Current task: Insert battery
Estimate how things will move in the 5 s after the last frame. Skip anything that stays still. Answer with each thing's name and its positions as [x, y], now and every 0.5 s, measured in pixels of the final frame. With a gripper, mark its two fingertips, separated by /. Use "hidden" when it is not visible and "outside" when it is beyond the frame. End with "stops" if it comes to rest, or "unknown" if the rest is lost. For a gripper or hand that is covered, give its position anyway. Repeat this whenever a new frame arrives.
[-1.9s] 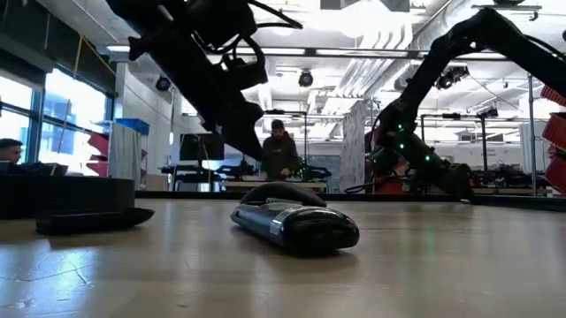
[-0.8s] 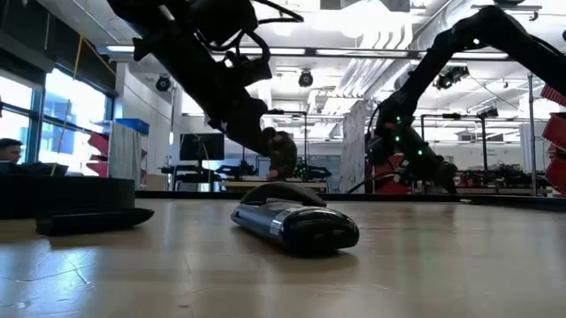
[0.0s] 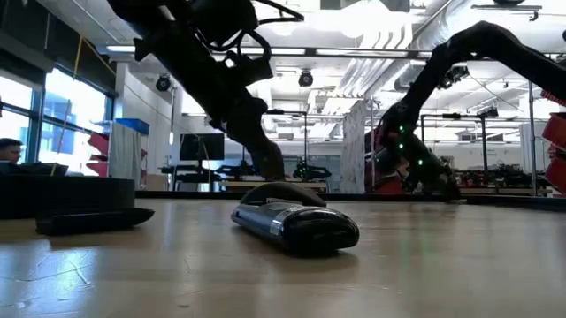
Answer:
silver battery: [457, 201] [440, 201] [423, 201] [411, 201] [403, 201] [397, 202] [395, 202] [394, 202] [394, 202] [390, 190] [377, 178]
left gripper: [272, 155]/[269, 155] [275, 155]/[272, 154] [272, 158]/[268, 156] [280, 144]/[278, 141] [287, 131]/[285, 128] [288, 118]/[286, 114] [286, 112]/[284, 108] [286, 112]/[284, 108] [282, 97]/[280, 93] [266, 67]/[272, 57] [206, 125]/[214, 101]
right gripper: [458, 201]/[451, 199] [443, 201]/[437, 198] [425, 198]/[420, 195] [402, 190]/[398, 185] [392, 189]/[384, 184] [386, 198]/[381, 194] [383, 204]/[381, 200] [385, 204]/[383, 201] [386, 204]/[385, 201] [382, 191]/[378, 188] [366, 178]/[363, 175]

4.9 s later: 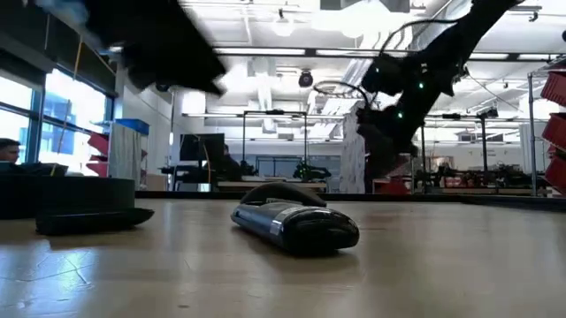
silver battery: [379, 180] [369, 168] [403, 158] [417, 138] [364, 126] [319, 156] [309, 192] [310, 200] [311, 204] stops
black TV remote: [294, 226] [294, 226] [273, 225] [260, 222] [263, 221] [264, 221] [265, 221] [270, 220] stops
left gripper: [221, 95]/[225, 72] [147, 245]/[166, 218] [225, 227]/[233, 211] [299, 211]/[291, 207] [247, 83]/[259, 64] [176, 4]/[173, 0] [179, 9]/[178, 0] [180, 11]/[181, 2] [180, 13]/[183, 4] [179, 35]/[188, 15] [179, 112]/[194, 86]
right gripper: [371, 180]/[367, 177] [350, 170]/[345, 166] [379, 159]/[371, 154] [391, 137]/[381, 131] [338, 117]/[328, 109] [293, 140]/[284, 131] [284, 179]/[275, 169] [291, 194]/[283, 184] [296, 205]/[289, 195] [279, 184]/[271, 174] [274, 188]/[266, 179]

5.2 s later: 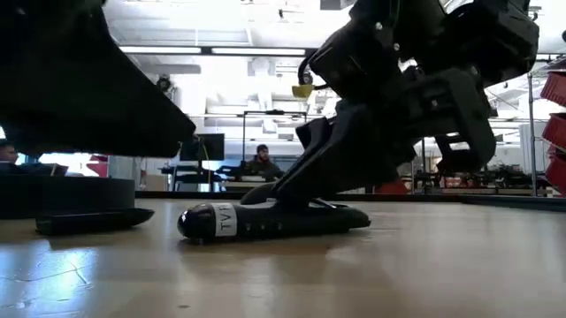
left gripper: [179, 154]/[195, 129] [190, 155]/[200, 133] [210, 166]/[216, 147] [244, 189]/[250, 175] [264, 202]/[270, 193] stops
right gripper: [278, 200]/[271, 193] [278, 200]/[272, 192] [279, 200]/[272, 192] [279, 200]/[272, 191] [280, 199]/[273, 190] [283, 198]/[276, 188] [286, 197]/[279, 186] [289, 198]/[282, 187] [293, 202]/[287, 192] [297, 207]/[291, 198] [303, 208]/[296, 199]

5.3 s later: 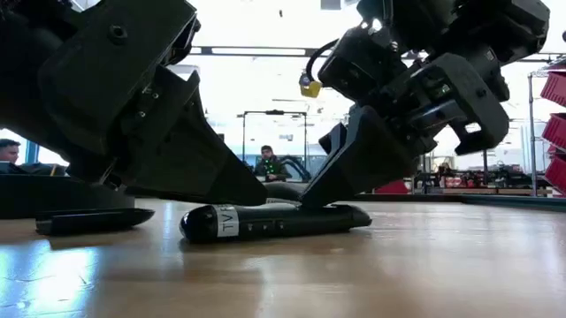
black battery cover: [94, 221] [94, 221] [94, 221] [94, 221] [94, 221] [96, 221] [99, 221] [101, 221] [209, 143] [268, 60] [297, 47]
left gripper: [264, 203]/[267, 193] [258, 208]/[266, 198] [247, 108]/[264, 96] [188, 9]/[195, 0] [99, 141]/[111, 135] [106, 235]/[113, 221] [112, 235]/[120, 221] [118, 234]/[128, 222] [221, 154]/[231, 141] [277, 75]/[285, 58] [295, 61]/[295, 40]
right gripper: [306, 208]/[300, 200] [307, 162]/[302, 155] [331, 112]/[325, 104] [397, 95]/[391, 87] [403, 88]/[397, 82] [401, 93]/[394, 85] [399, 82]/[393, 74] [398, 70]/[391, 62] [338, 84]/[326, 59] [307, 84]/[310, 46] [299, 66]/[304, 35]

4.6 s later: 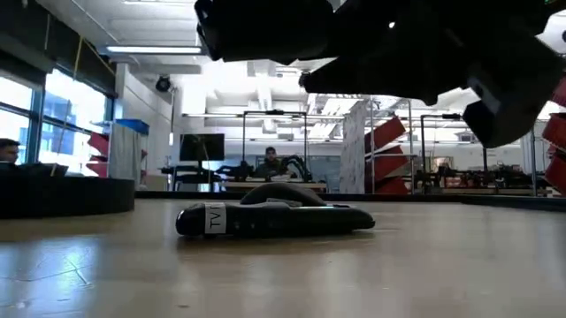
black battery cover: [276, 44] [297, 45] [308, 43] [330, 56] [410, 44] [402, 137] [368, 159] [353, 160] [351, 161] [345, 160] [345, 158]
left gripper: [285, 60]/[292, 42] [294, 58]/[294, 37] [275, 44]/[278, 23] [238, 29]/[244, 10] [200, 72]/[207, 64] [223, 134]/[232, 126] [315, 157]/[323, 148] [357, 162]/[355, 152] [363, 167]/[360, 153] stops
right gripper: [302, 83]/[310, 42] [298, 63]/[303, 34] [307, 58]/[309, 32] [335, 71]/[330, 41] [398, 58]/[378, 34] [394, 156]/[379, 131] [366, 167]/[361, 137] [361, 161]/[356, 131] [359, 159]/[355, 129] [356, 158]/[352, 128] [358, 156]/[353, 125]

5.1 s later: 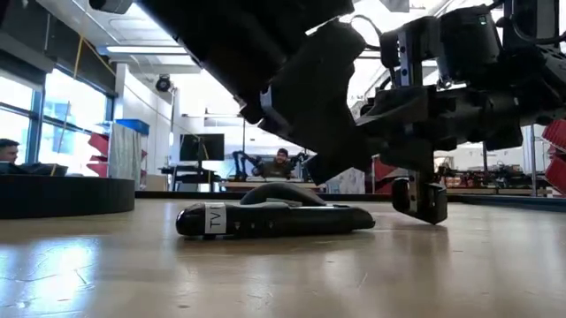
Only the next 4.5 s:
black battery cover: [345, 158] [346, 155] [346, 153] [343, 156] [341, 159] [344, 163] [347, 168] [348, 174] [348, 181] [348, 189]
left gripper: [365, 170]/[363, 155] [359, 176]/[360, 161] [354, 182]/[356, 167] [351, 187]/[352, 171] [348, 193]/[348, 175] [354, 195]/[345, 182] [361, 197]/[342, 189] [366, 202]/[341, 196] [367, 213]/[343, 204] [369, 224]/[345, 212]
right gripper: [358, 155]/[354, 125] [354, 155]/[347, 125] [351, 155]/[342, 123] [348, 156]/[344, 112] [345, 157]/[346, 102] [358, 148]/[356, 111] [371, 139]/[366, 121] [381, 137]/[370, 130] [386, 148]/[363, 140] [392, 158]/[356, 150]

